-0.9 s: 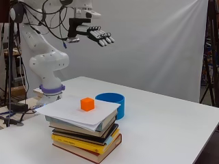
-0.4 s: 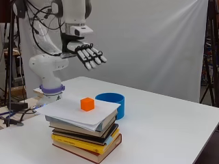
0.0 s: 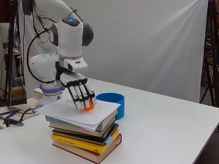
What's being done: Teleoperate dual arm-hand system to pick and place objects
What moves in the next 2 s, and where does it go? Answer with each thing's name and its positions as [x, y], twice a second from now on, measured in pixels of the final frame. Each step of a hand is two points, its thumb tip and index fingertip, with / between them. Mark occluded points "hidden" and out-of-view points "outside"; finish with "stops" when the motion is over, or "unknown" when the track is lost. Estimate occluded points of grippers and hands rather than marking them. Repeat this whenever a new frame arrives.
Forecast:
orange cube: [88, 105] [96, 72] [115, 69] [115, 100] hidden
five-fingered robot hand: [86, 101]/[95, 103] [93, 71]/[102, 71] [112, 69]/[121, 68] [115, 94]/[129, 89] [118, 48]/[130, 46]

